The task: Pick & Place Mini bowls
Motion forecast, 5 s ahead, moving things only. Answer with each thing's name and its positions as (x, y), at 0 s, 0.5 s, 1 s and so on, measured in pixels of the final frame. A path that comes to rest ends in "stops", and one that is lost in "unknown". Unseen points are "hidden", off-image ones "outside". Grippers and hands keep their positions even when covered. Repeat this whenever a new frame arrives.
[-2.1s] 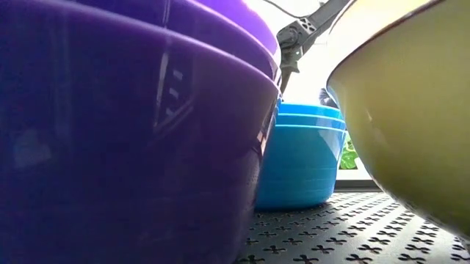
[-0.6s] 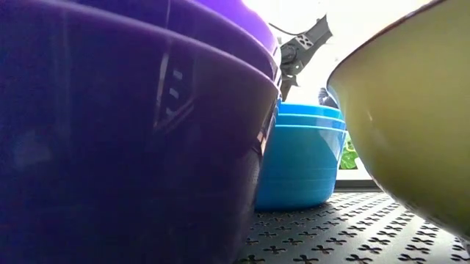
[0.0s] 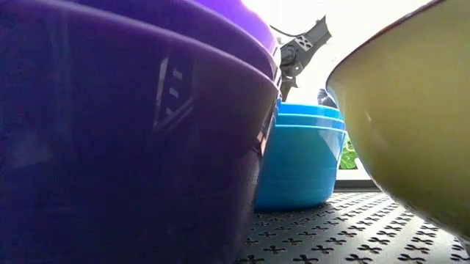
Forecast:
yellow mini bowl: hidden hidden hidden hidden hidden hidden hidden (289, 10) (298, 7) (309, 4) (322, 2)

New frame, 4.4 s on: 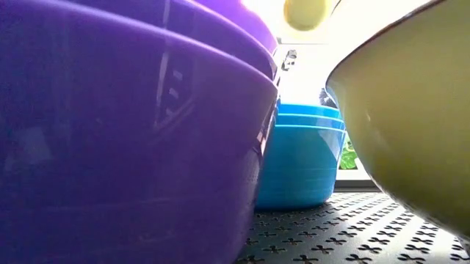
yellow mini bowl: (307, 4) (319, 2) (332, 0) hidden (356, 0) (376, 7) (408, 18) (441, 29) (448, 70) (459, 57) (460, 57)

